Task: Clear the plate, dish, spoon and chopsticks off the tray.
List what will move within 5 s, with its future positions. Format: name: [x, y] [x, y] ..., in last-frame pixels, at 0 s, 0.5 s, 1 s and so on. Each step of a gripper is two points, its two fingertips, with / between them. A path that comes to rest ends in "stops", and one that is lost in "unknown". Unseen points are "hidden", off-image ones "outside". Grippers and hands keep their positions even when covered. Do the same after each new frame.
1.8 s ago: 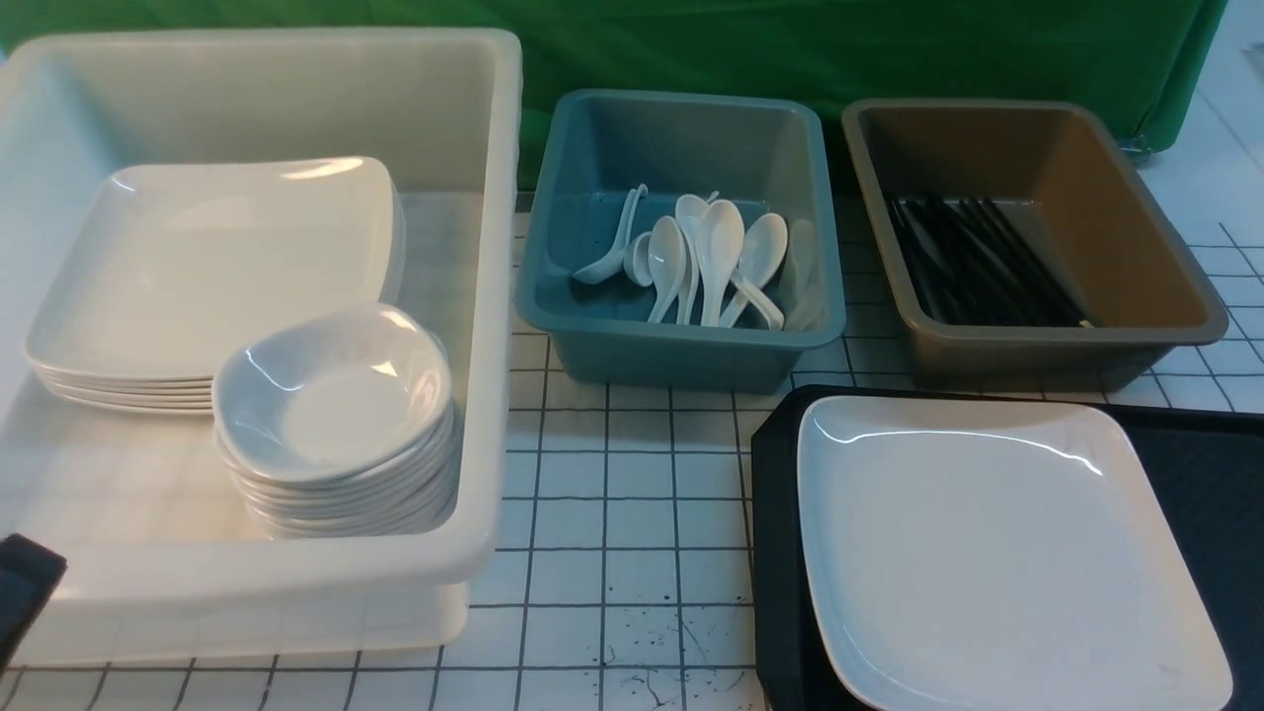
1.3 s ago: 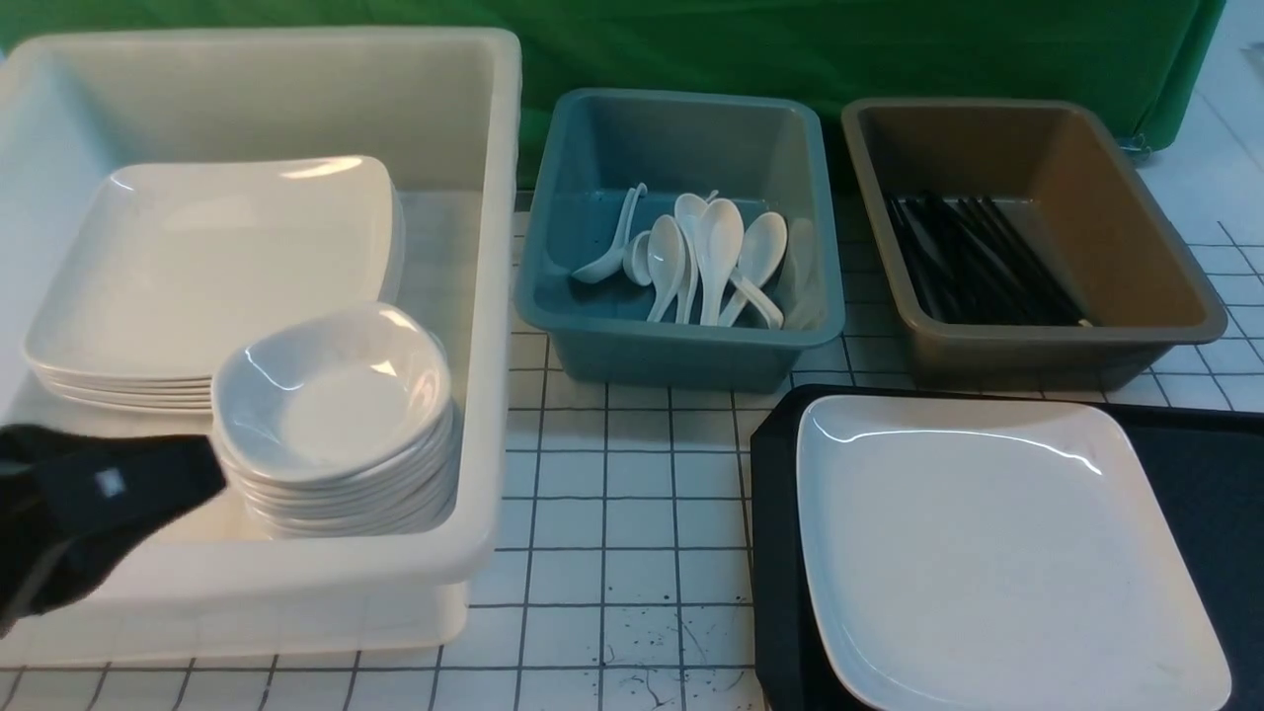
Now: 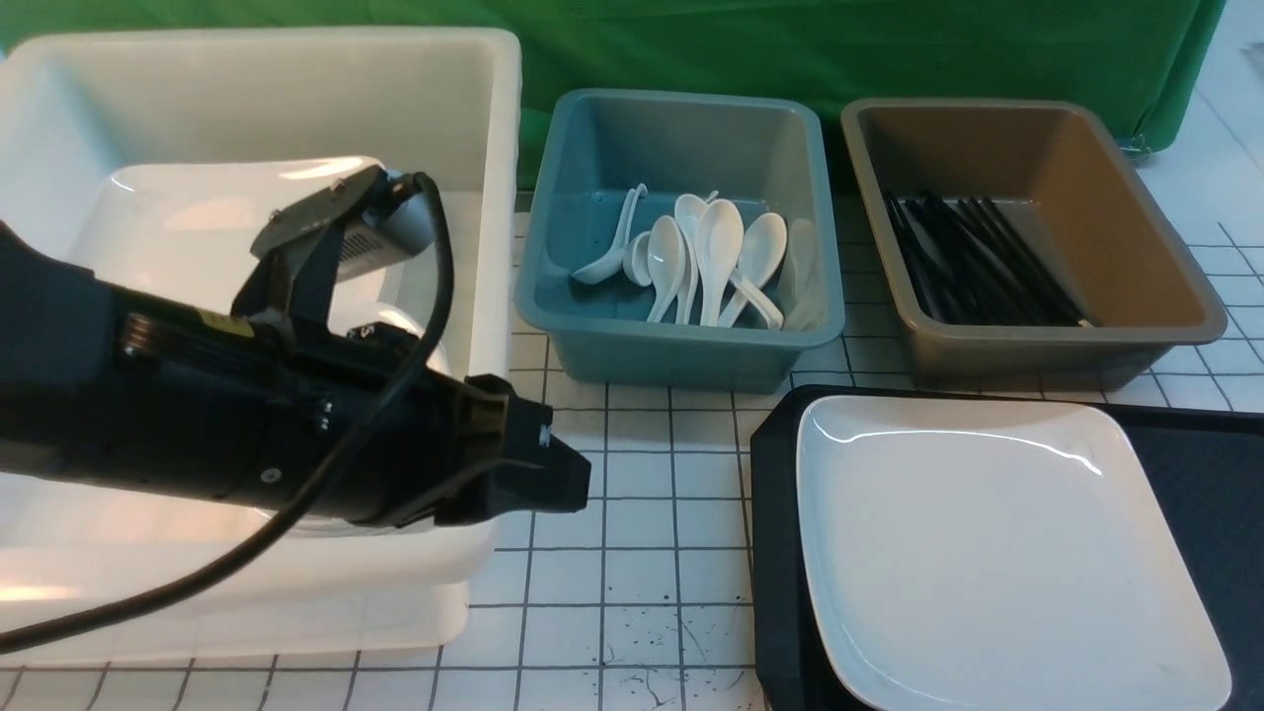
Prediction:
large white square plate: [1003, 553] [1003, 553] [1003, 553] [1003, 553] [1003, 553] [1003, 553] [1003, 553] [1004, 552] [1010, 547] [1022, 538] [1062, 517]
robot's left gripper: [544, 475]/[579, 473] [542, 466]/[579, 464] [541, 450]/[578, 447] [541, 450]/[579, 444] [576, 519]/[581, 518] outside outside [846, 671]/[901, 641] [848, 651]/[893, 622] [868, 630]/[876, 625] [905, 543]/[911, 541]

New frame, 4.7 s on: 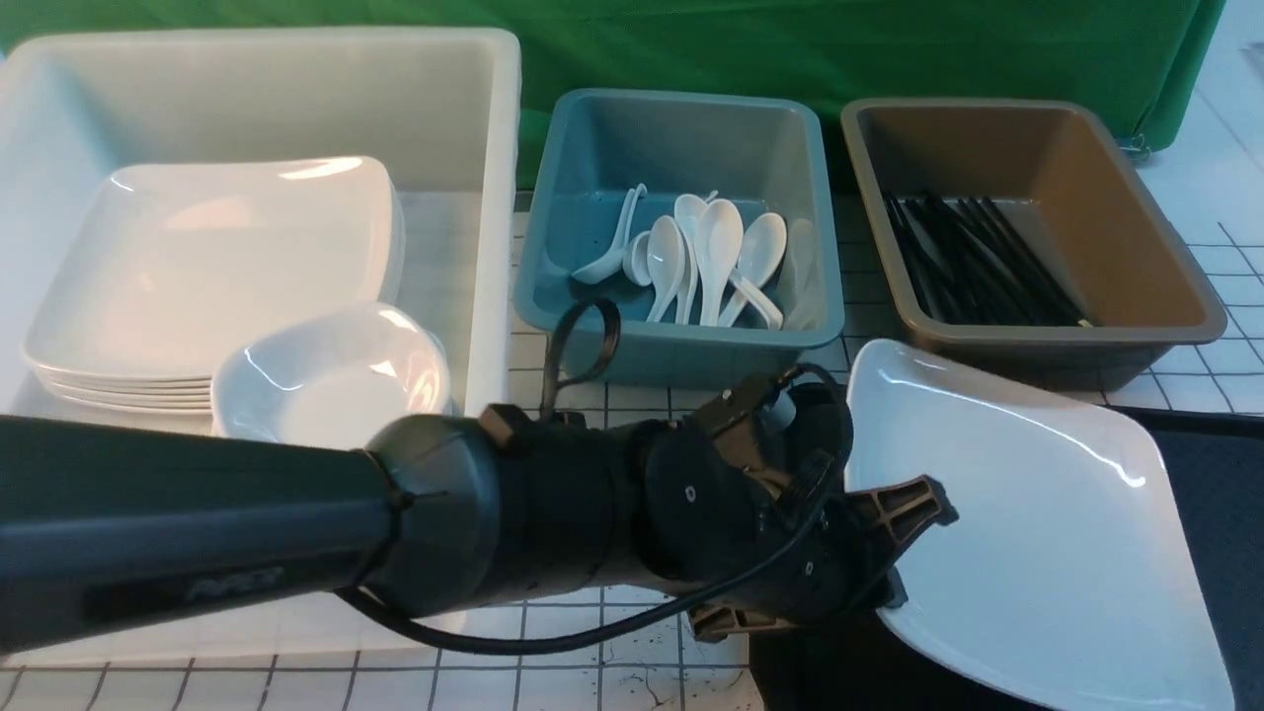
large white square plate: [1031, 531] [1077, 511] [1027, 241] [652, 201] [276, 162] [170, 183] [210, 234] [210, 259] stops
robot's left gripper: [888, 585]/[893, 583] [911, 524]/[916, 522] [775, 239]/[781, 235] outside outside outside [43, 289]/[48, 282] outside/[49, 268] outside [83, 296]/[83, 296] [79, 333]/[79, 333]

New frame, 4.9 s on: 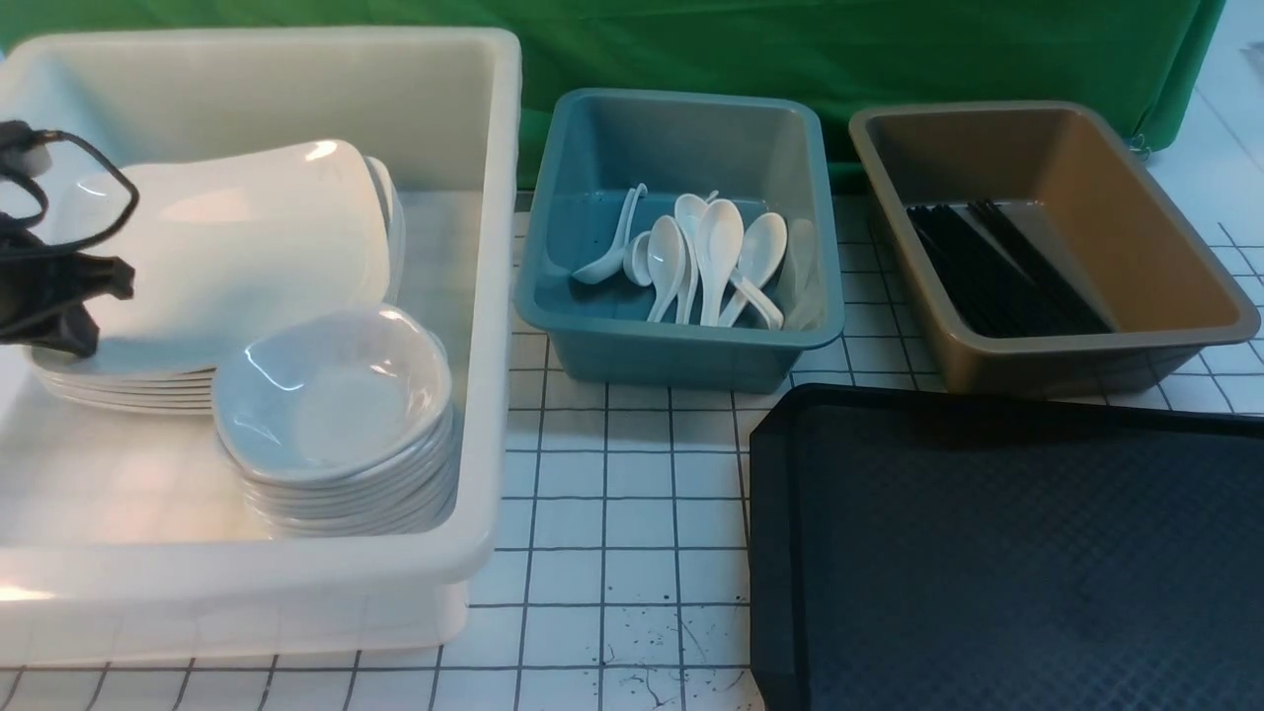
robot's left gripper: [90, 338]/[90, 338] [19, 237]/[19, 237] [84, 321]/[84, 321] [56, 315]/[58, 315] [55, 89]/[56, 89] [129, 84]/[131, 83] [133, 93]/[135, 93] [133, 110]/[135, 109] [73, 64]/[75, 63] [65, 99]/[67, 99] [78, 97]/[80, 96]
robot's right gripper: outside outside outside outside outside [1131, 622]/[1132, 616] outside outside outside [1233, 367]/[1257, 352] outside

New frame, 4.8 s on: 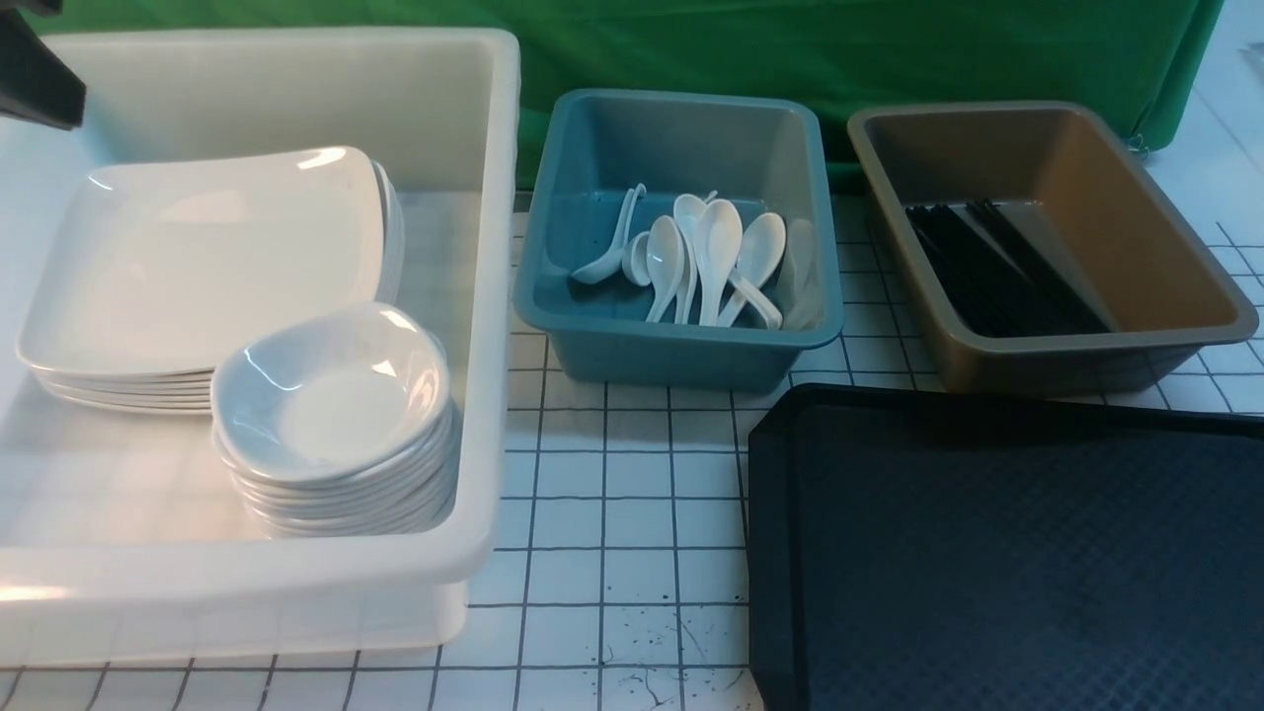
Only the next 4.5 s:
robot's left gripper: [66, 102]/[68, 102] [87, 105]/[89, 105] [27, 45]/[29, 44] [50, 269]/[52, 270] [72, 437]/[74, 438] outside outside [12, 648]/[15, 647] [27, 642]/[30, 642] [25, 640]/[29, 640]

